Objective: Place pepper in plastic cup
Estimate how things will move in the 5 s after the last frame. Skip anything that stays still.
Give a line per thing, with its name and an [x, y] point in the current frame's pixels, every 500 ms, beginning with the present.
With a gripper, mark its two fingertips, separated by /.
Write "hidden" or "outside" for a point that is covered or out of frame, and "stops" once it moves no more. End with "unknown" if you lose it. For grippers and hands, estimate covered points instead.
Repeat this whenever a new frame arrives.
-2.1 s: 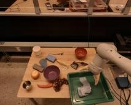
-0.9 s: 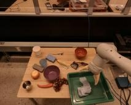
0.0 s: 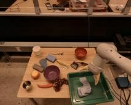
robot's right gripper: [94, 83]/[80, 72] [94, 83]/[80, 72] [90, 82]/[76, 70] [78, 81]/[66, 68] [78, 81]/[66, 68] [70, 84]/[58, 70] [54, 86]/[41, 73] [50, 86]/[38, 75] [50, 86]/[38, 75] [47, 86]/[35, 75] [45, 88]/[36, 78]

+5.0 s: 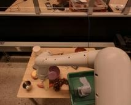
purple bowl: [52, 73] [52, 73] [52, 73] [52, 73] [52, 73] [52, 73] [52, 73] [52, 73] [53, 72] [54, 72] [55, 71]
robot's right gripper: [45, 88]/[36, 78] [40, 90]/[32, 79] [41, 90]/[33, 79] [44, 89]/[37, 78] [44, 89]/[36, 78] [44, 89]/[36, 78] [46, 89]/[38, 78] [47, 89]/[39, 79] [52, 91]/[44, 80] [52, 91]/[44, 80] [52, 91]/[45, 79]

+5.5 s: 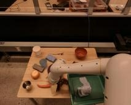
red chili pepper: [45, 86] [45, 86] [45, 86] [45, 86] [45, 86] [45, 86] [45, 87] [45, 88] [44, 85] [42, 78] [39, 69]
robot's right gripper: [52, 91]/[46, 78] [52, 91]/[47, 78] [51, 91]/[47, 76] [50, 92]/[46, 78] [49, 93]/[46, 79] [49, 93]/[46, 81] [48, 88]/[47, 85] [48, 87]/[47, 86] [48, 84]/[48, 83] [45, 74]/[45, 74] [43, 63]/[42, 62]

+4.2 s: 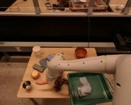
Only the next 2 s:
red chili pepper: [44, 83] [41, 74] [38, 66] [38, 66] [45, 62]
robot's right gripper: [47, 81]/[47, 80] [44, 69]/[43, 68] [43, 63]/[42, 62] [43, 63]/[42, 62] [49, 60]/[49, 59]

